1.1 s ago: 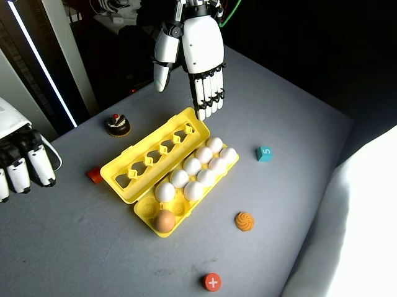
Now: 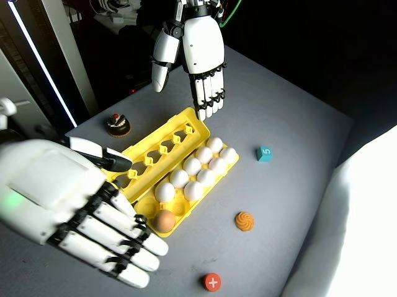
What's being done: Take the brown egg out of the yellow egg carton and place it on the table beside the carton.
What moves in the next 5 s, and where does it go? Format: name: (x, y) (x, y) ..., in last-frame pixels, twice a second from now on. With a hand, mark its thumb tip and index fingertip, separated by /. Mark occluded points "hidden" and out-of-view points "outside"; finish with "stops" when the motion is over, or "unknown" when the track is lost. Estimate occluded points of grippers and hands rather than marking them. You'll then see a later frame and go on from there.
left robot hand: (130, 165)/(151, 235) (141, 178)/(163, 235) (152, 191)/(176, 234) (163, 204)/(188, 234) (160, 210)/(180, 231) (159, 214)/(176, 229) (147, 229)/(165, 246) (126, 255)/(148, 275) (122, 257)/(141, 274) (132, 247)/(151, 264) (133, 246)/(152, 263)

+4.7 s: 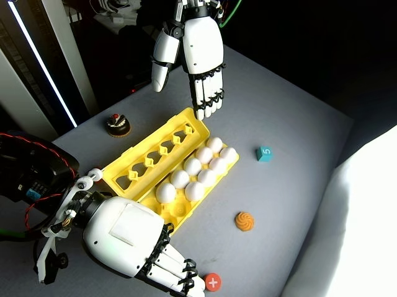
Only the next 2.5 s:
left robot hand: (136, 244)/(155, 260) (131, 247)/(150, 264) (131, 240)/(158, 262) (129, 229)/(163, 258) (103, 210)/(135, 245) (55, 197)/(84, 235)

